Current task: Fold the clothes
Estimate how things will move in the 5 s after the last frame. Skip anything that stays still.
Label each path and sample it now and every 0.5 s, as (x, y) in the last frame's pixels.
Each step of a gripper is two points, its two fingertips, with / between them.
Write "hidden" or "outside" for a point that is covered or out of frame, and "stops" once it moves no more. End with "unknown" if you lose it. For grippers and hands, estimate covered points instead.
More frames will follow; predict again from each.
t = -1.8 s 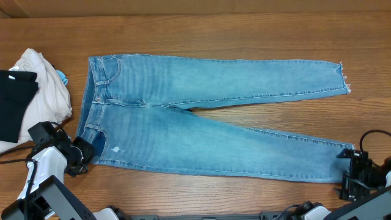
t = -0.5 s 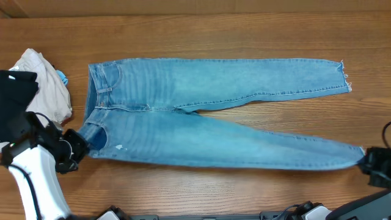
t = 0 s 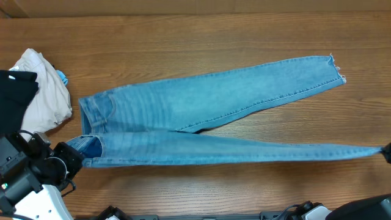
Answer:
blue denim jeans: (197, 117) (195, 111) (191, 103) (187, 99) (186, 98) (186, 97) (186, 97) (188, 97) (192, 97) (189, 95) (189, 95)
robot's left gripper: (78, 160)/(78, 159) (67, 132)/(68, 131) (70, 99)/(70, 98) (77, 88)/(77, 88) (73, 89)/(73, 88) (76, 92)/(76, 92) (74, 91)/(74, 90) (75, 90)/(76, 89) (75, 87)/(76, 86) (63, 90)/(80, 70) (94, 109)/(114, 93)
robot's right gripper: (385, 150)/(385, 151) (367, 116)/(367, 116) (349, 92)/(349, 92) (345, 82)/(345, 82) (337, 76)/(338, 76) (335, 80)/(335, 80) (348, 75)/(348, 75) (345, 85)/(346, 85) (337, 77)/(339, 79) (321, 56)/(341, 75) (317, 65)/(338, 78)

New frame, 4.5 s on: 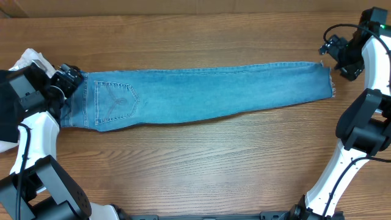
blue denim jeans: (189, 95) (189, 95) (189, 95) (190, 95) (195, 93) (197, 92) (198, 91) (199, 91) (199, 91) (199, 91) (203, 91)
robot's left gripper: (63, 90)/(80, 70) (94, 109)/(114, 93) (92, 115)/(115, 99) (91, 115)/(114, 99) (91, 115)/(114, 99) (91, 115)/(114, 99) (91, 115)/(114, 99) (92, 112)/(116, 98) (107, 110)/(131, 99) stops
robot's right gripper: (321, 56)/(341, 75) (317, 65)/(338, 78) (319, 63)/(334, 73) (322, 69)/(323, 70) (334, 65)/(334, 65) (343, 55)/(343, 55) (335, 41)/(352, 55) (320, 59)/(341, 74) (324, 60)/(349, 75) (326, 78)/(344, 94) (322, 70)/(338, 85)

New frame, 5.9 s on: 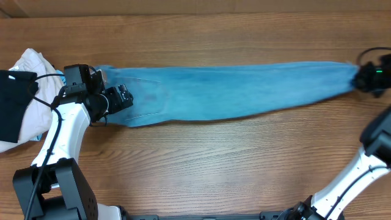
blue denim jeans: (214, 92) (236, 93) (221, 93) (209, 94) stops
robot's left gripper: (108, 109)/(132, 97) (111, 110)/(135, 98) (111, 110)/(135, 99) (112, 111)/(135, 100) (112, 111)/(135, 100) (112, 112)/(135, 100) (112, 112)/(135, 100) (111, 91)/(136, 85) (124, 87)/(146, 83) (126, 94)/(146, 87) (131, 93)/(142, 89)
robot's right gripper: (352, 83)/(352, 83) (346, 56)/(346, 56) (254, 69)/(254, 69) (228, 84)/(228, 84) (225, 86)/(235, 86) (299, 88)/(308, 91) (282, 113)/(289, 117) (292, 80)/(302, 84) (293, 80)/(303, 84) stops

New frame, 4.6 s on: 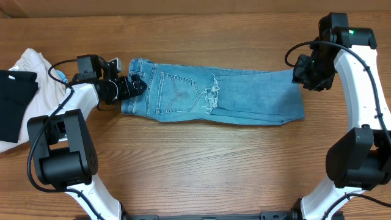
blue denim jeans: (210, 94) (210, 95) (206, 98) (152, 92) (158, 86) (182, 85) (190, 84) (196, 84) (202, 83) (205, 87) (202, 92)
robot's left gripper: (126, 93)/(146, 86) (132, 93)/(141, 89) (130, 101)/(130, 101) (60, 81)/(60, 81) (126, 57)/(126, 57) (165, 58)/(166, 58) (171, 46)/(172, 46) (176, 47)/(176, 46) (190, 47)/(191, 47) (204, 55)/(211, 53) (218, 52)/(229, 49)
robot's right gripper: (293, 82)/(303, 86) (293, 83)/(303, 87) (293, 83)/(303, 87) (293, 85)/(303, 90) (293, 88)/(303, 92) (292, 90)/(303, 94) (255, 92)/(264, 94) (238, 101)/(246, 102) stops

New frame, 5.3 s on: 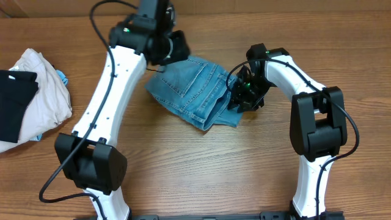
blue denim jeans: (199, 92) (199, 92) (200, 91) (202, 90) (207, 90) (228, 95) (238, 93) (239, 93) (239, 93) (233, 95) (224, 97)
robot's left gripper: (179, 55)/(189, 52) (169, 58)/(181, 57) (164, 61)/(176, 61) (163, 63)/(176, 62) (163, 63)/(175, 62) (163, 64)/(172, 64) (185, 75)/(190, 76) (204, 86)/(208, 86) (200, 86)/(204, 85) (196, 84)/(199, 83) (187, 81)/(190, 80)
robot's right gripper: (228, 109)/(237, 111) (232, 89)/(246, 97) (217, 82)/(234, 88) (212, 95)/(217, 96) (211, 70)/(213, 71) (222, 60)/(225, 61) (235, 41)/(237, 43) (232, 42)/(234, 43) (231, 44)/(232, 45) (245, 62)/(247, 63) (263, 77)/(264, 78)

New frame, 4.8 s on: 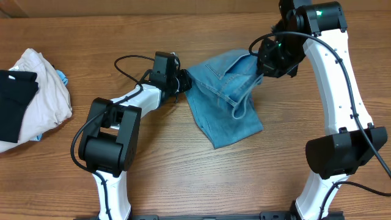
blue denim jeans: (224, 97) (224, 97) (222, 98) (221, 98) (221, 98) (222, 100) (228, 107) (231, 113) (231, 114) (231, 112) (222, 112)
robot's left gripper: (187, 81)/(190, 80) (187, 81)/(191, 79) (175, 79)/(184, 76) (174, 72)/(181, 69) (173, 62)/(181, 60) (187, 59)/(191, 59) (219, 111)/(221, 111) (217, 116)/(220, 115) (182, 111)/(202, 102) (189, 101)/(203, 94) (187, 95)/(187, 95)
robot's right gripper: (259, 73)/(261, 74) (259, 85)/(261, 85) (253, 85)/(255, 86) (243, 89)/(247, 90) (238, 89)/(248, 92) (252, 83)/(261, 85) (266, 75)/(279, 78) (264, 76)/(279, 79) stops

